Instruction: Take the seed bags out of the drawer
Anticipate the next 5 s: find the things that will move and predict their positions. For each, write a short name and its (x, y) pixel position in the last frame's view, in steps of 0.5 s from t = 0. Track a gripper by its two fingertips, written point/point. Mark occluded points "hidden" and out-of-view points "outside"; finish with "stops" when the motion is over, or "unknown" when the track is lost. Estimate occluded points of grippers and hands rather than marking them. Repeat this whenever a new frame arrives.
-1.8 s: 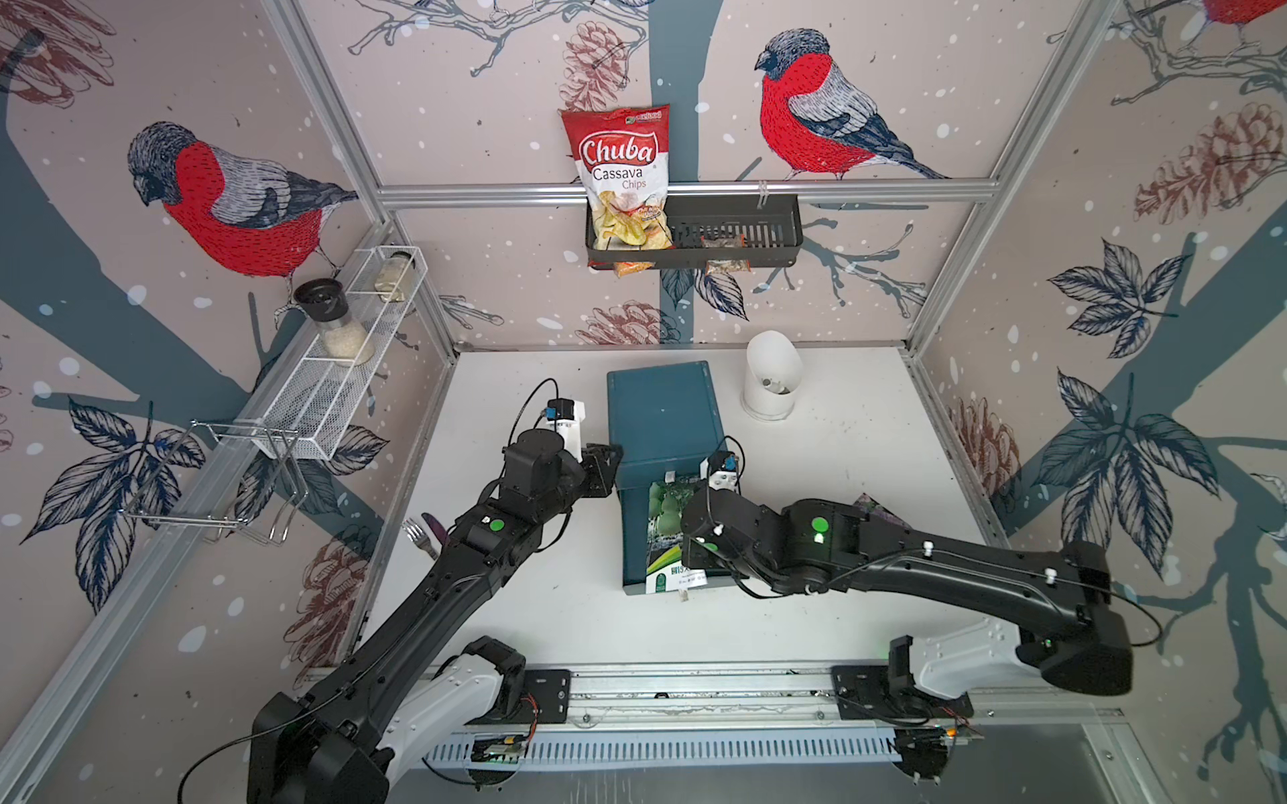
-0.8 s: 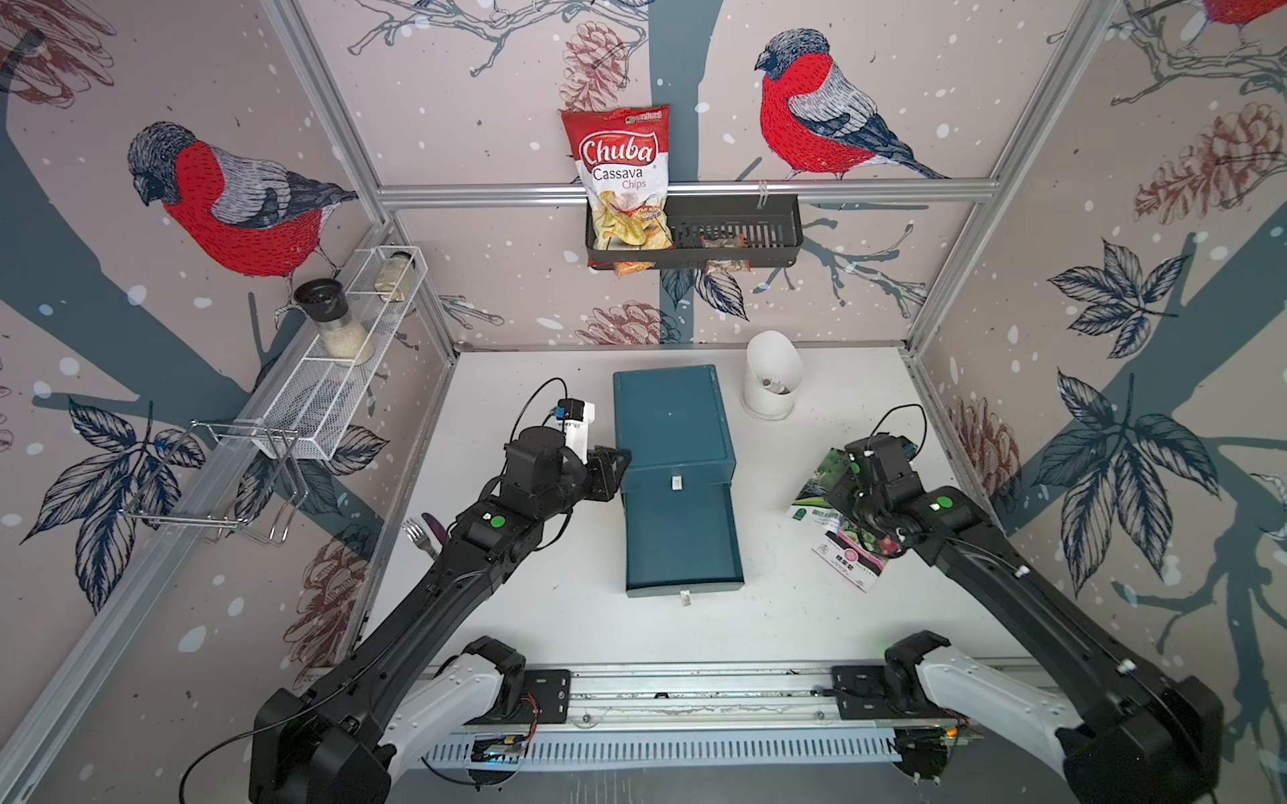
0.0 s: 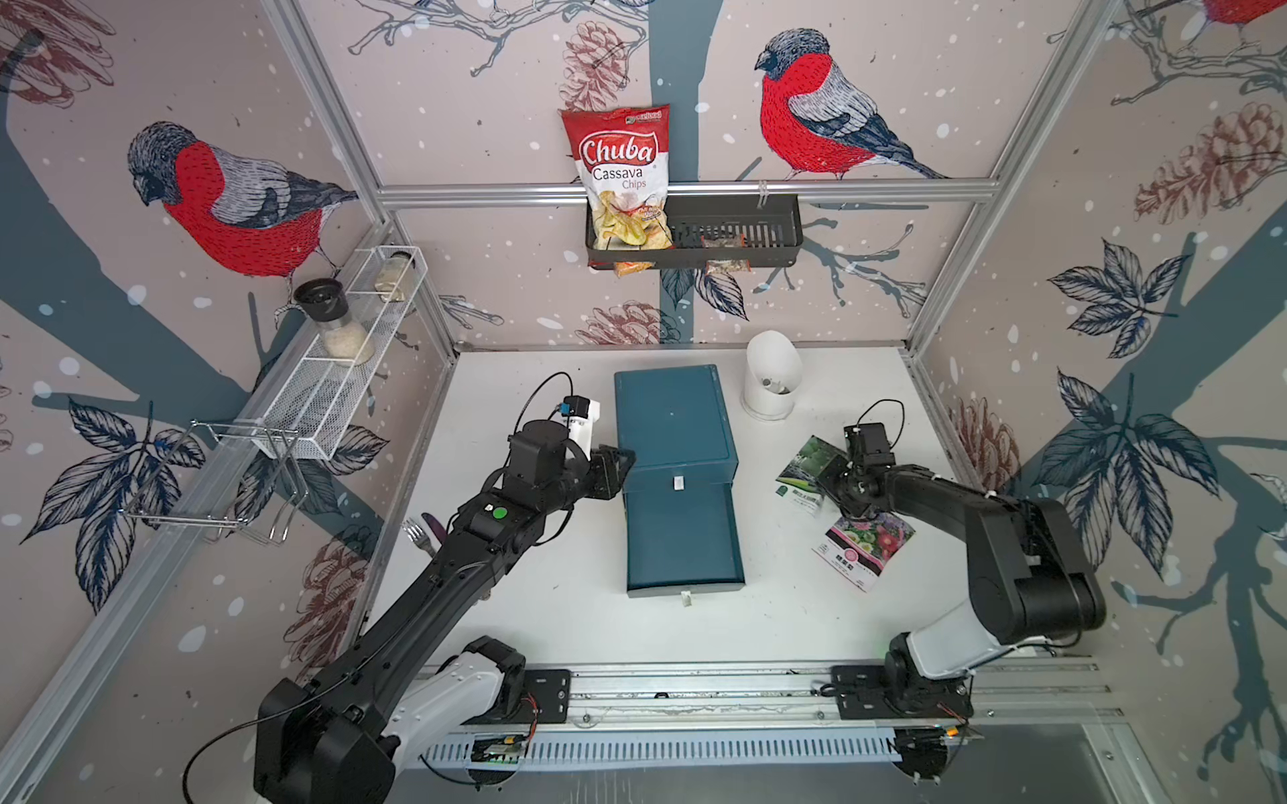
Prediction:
teal middle drawer: (682, 535) (682, 534) (684, 533) (684, 531) (685, 521) (679, 497) (676, 480) (674, 465) (670, 456) (666, 448) (666, 446)
robot's left gripper: (618, 457)/(633, 458) (609, 457)/(634, 457) (606, 449)/(632, 445) (608, 448)/(632, 443) (611, 446)/(629, 445) (612, 445)/(626, 445) (614, 447)/(628, 448) (616, 453)/(630, 453) (616, 453)/(631, 452) (613, 452)/(633, 451) (596, 434)/(631, 425)
robot's right gripper: (820, 483)/(833, 495) (798, 467)/(827, 485) (702, 574)/(741, 566) (671, 608)/(707, 599) (670, 583)/(695, 579) (663, 548)/(688, 546) (655, 527)/(685, 524) (666, 515)/(694, 515) (661, 501)/(691, 500) (652, 495)/(690, 493) (663, 535)/(701, 532)

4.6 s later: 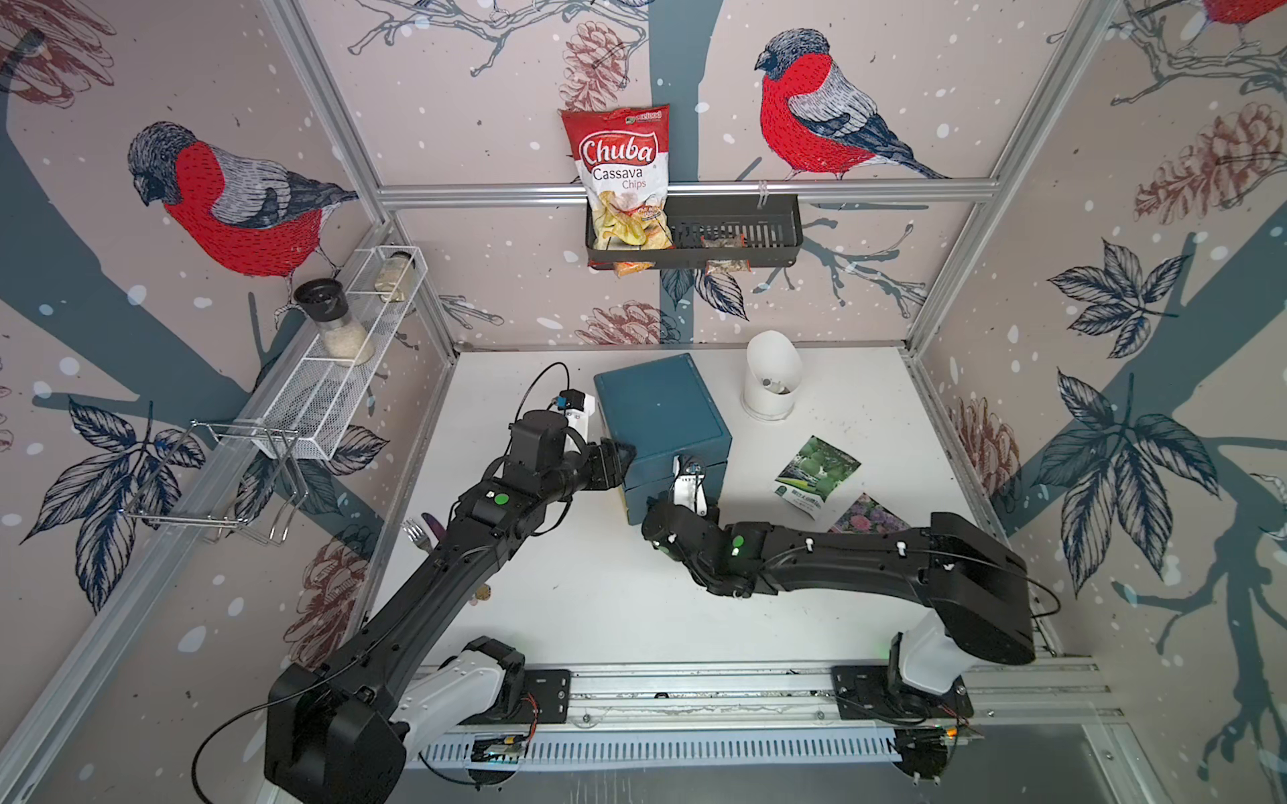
robot's left gripper: (608, 451)/(633, 450) (596, 432)/(627, 422) (608, 434)/(625, 428) (616, 436)/(629, 433) stops
robot's right gripper: (648, 501)/(687, 498) (675, 542)/(709, 540) (707, 542)/(724, 545) (702, 539)/(716, 543) (683, 541)/(695, 546) (681, 533)/(691, 537) (679, 526)/(686, 530) (678, 527)/(679, 527) (677, 553)/(678, 553) (683, 525)/(696, 533) (681, 519)/(688, 525)

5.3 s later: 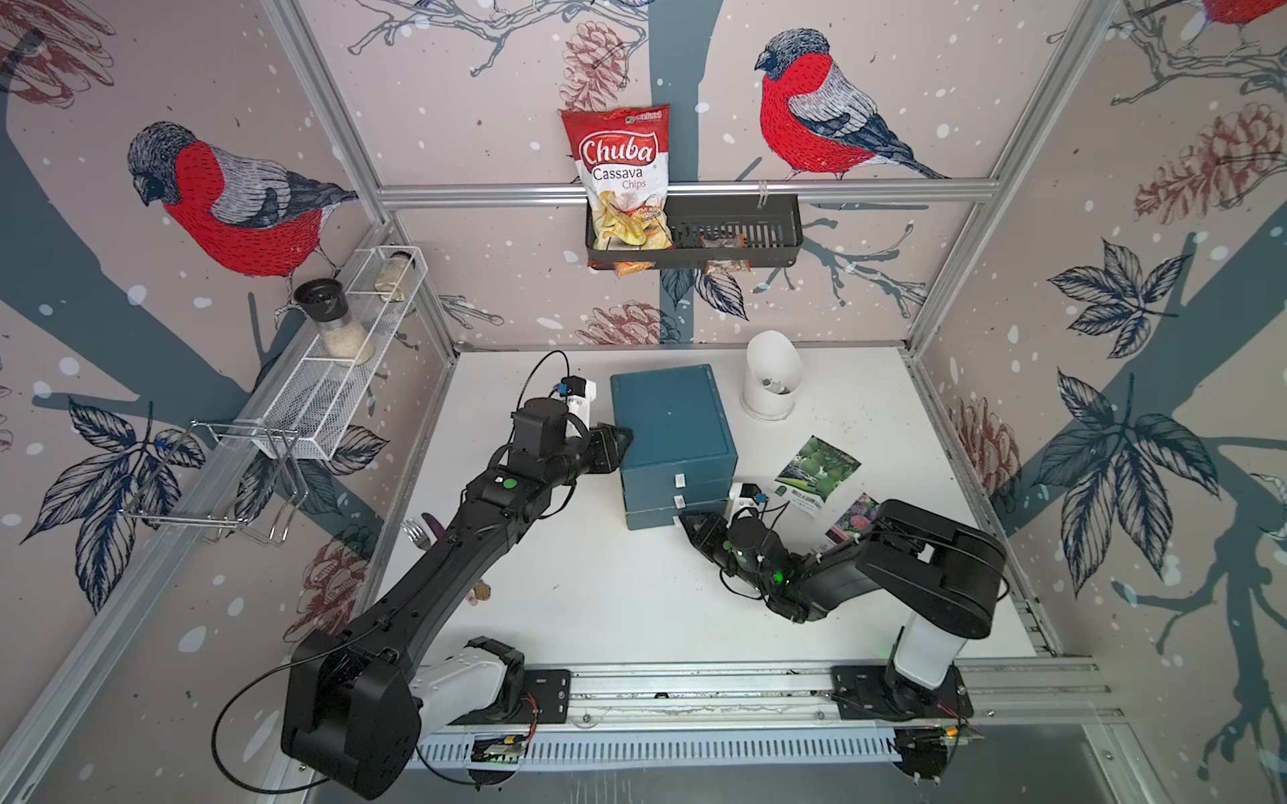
teal bottom drawer: (672, 476) (670, 475) (670, 474) (670, 474) (670, 482) (671, 501) (672, 521) (675, 541) stops
robot's left gripper: (616, 439)/(631, 438) (614, 438)/(629, 437) (614, 439)/(629, 438) (613, 439)/(628, 439) (612, 439)/(627, 438) (611, 439)/(627, 437) (617, 438)/(632, 436) (614, 439)/(632, 435) (601, 449)/(624, 443) (593, 513)/(614, 505) (612, 543)/(630, 536)
robot's right gripper: (680, 516)/(686, 521) (678, 520)/(684, 525) (675, 520)/(683, 527) (674, 520)/(681, 526) (673, 517)/(678, 522) (674, 524)/(675, 525) (674, 563)/(675, 563) (675, 588)/(689, 592) (680, 544)/(717, 549) (680, 560)/(705, 559) (679, 542)/(708, 544)

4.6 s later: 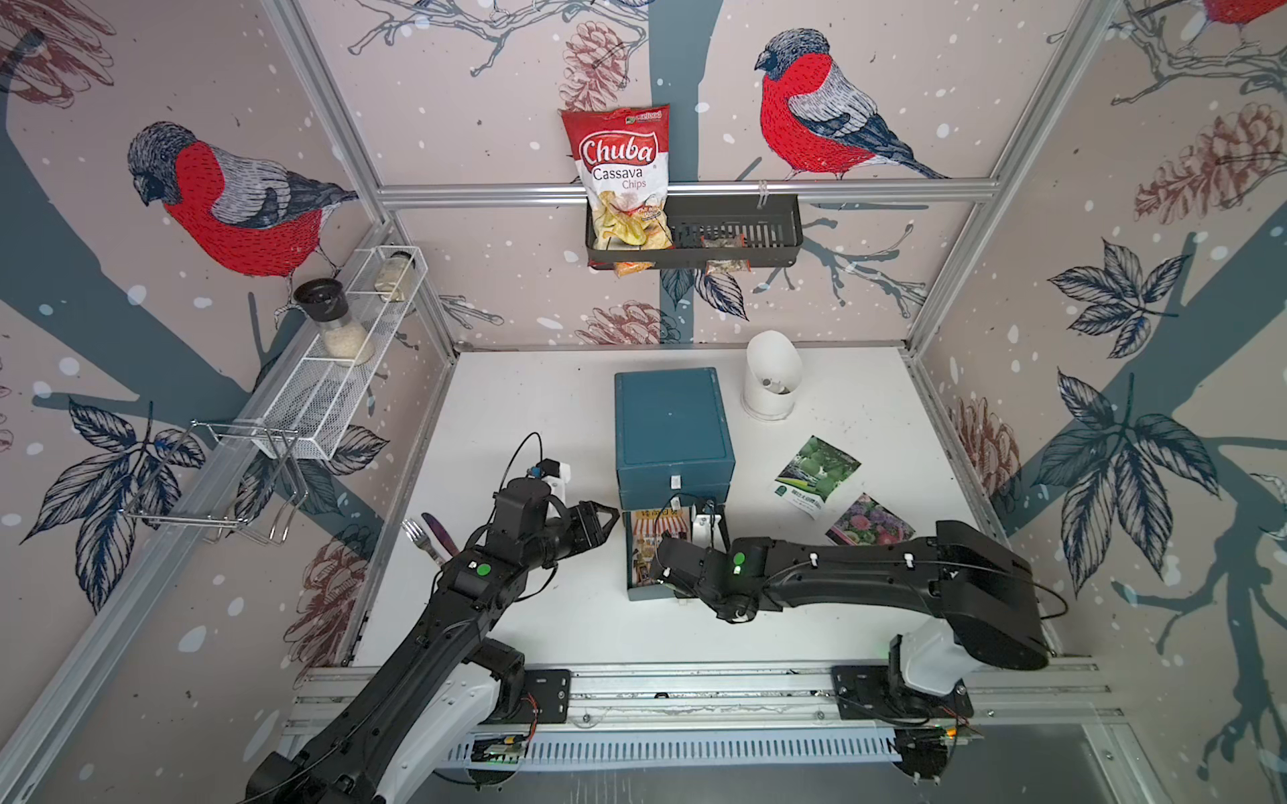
orange seed bag: (662, 543) (662, 541) (656, 536) (650, 531) (646, 527) (650, 532) (659, 536) (699, 546) (814, 529) (806, 535) (803, 536)
robot's left gripper: (597, 520)/(617, 512) (613, 544)/(630, 537) (612, 556)/(629, 550) (616, 562)/(631, 557) (617, 563)/(631, 558) (616, 555)/(638, 548) (613, 536)/(638, 528) (588, 467)/(618, 456) (600, 423)/(631, 414) stops
robot's right gripper: (680, 565)/(705, 564) (675, 538)/(704, 540) (673, 543)/(703, 544) (673, 539)/(674, 539) (666, 531)/(667, 532) (674, 530)/(675, 530) (681, 525)/(683, 526) (726, 544)/(728, 544) (838, 533)/(839, 534) (840, 556)/(842, 557) (806, 558)/(807, 559)

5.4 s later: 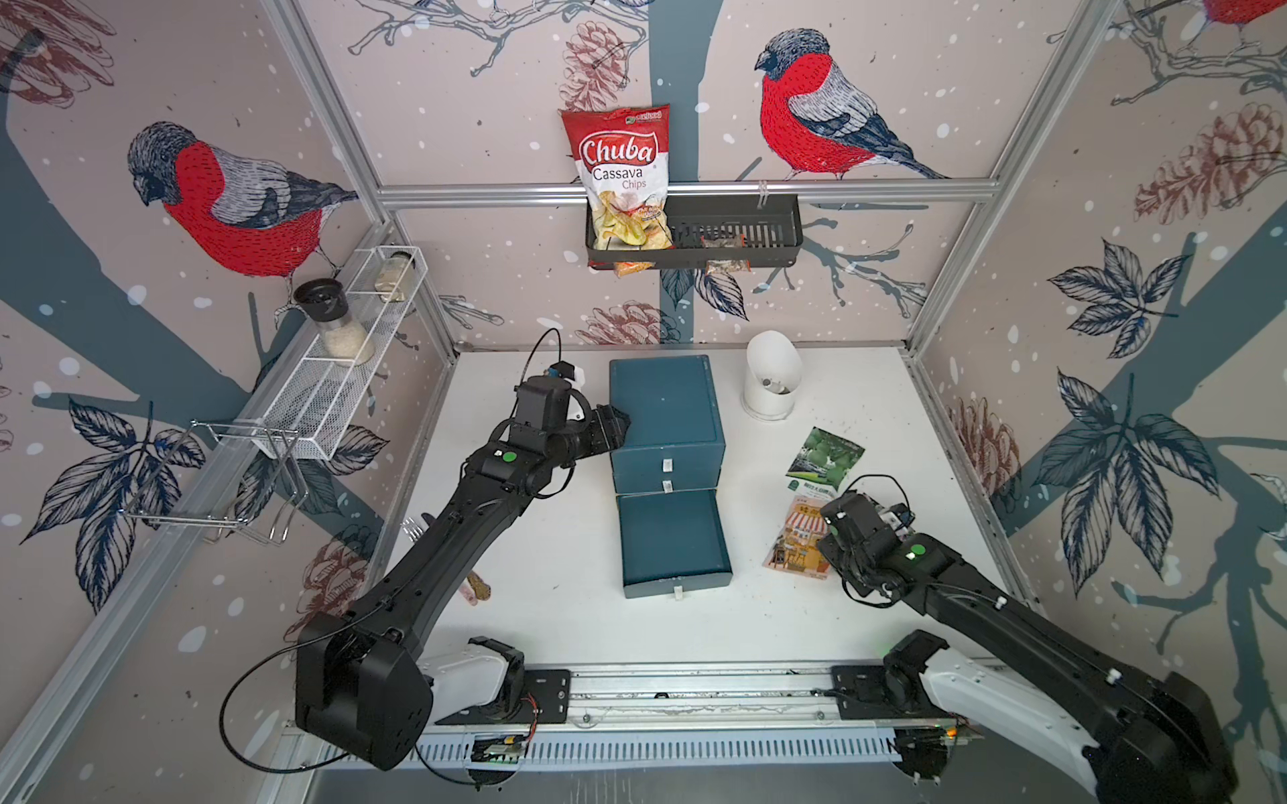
teal bottom drawer: (674, 541) (674, 541) (674, 541) (674, 539) (680, 535) (680, 510) (676, 478) (676, 469) stops
robot's left gripper: (598, 426)/(627, 417) (599, 427)/(627, 419) (599, 423)/(629, 414) (613, 413)/(633, 407) (622, 418)/(640, 415) (621, 422)/(637, 421) (621, 424)/(638, 423) (621, 423)/(637, 423) (569, 376)/(609, 370) (436, 465)/(481, 436) (461, 476)/(508, 455)
robot's right gripper: (834, 549)/(835, 550) (819, 543)/(820, 544) (784, 509)/(819, 537) (697, 598)/(738, 593) (667, 582)/(698, 580) (653, 556)/(686, 552) (640, 524)/(674, 515) (642, 510)/(678, 499) (726, 480)/(783, 484) (909, 473)/(959, 511) (916, 481)/(965, 515)

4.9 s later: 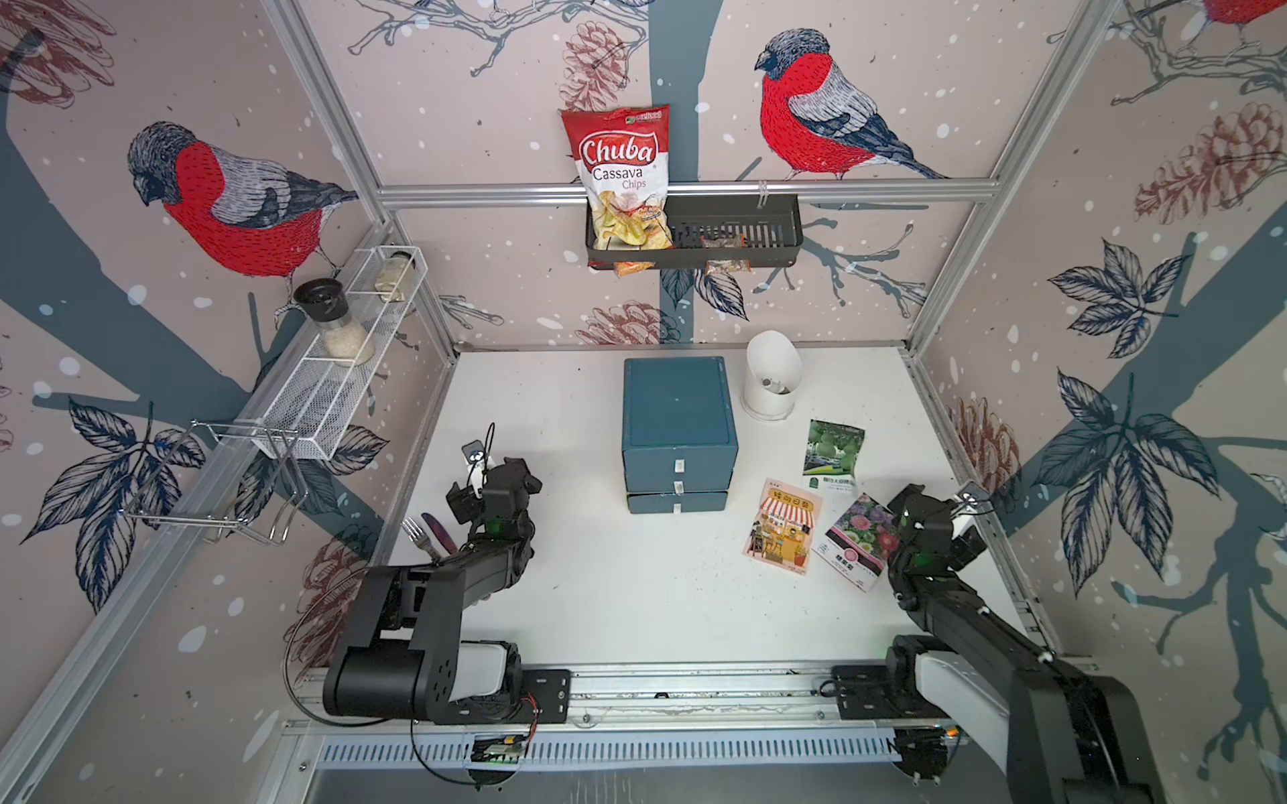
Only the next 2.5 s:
robot's left gripper: (456, 485)/(503, 461) (480, 468)/(528, 455) stops
robot's right gripper: (922, 490)/(970, 527) (872, 446)/(920, 461) stops

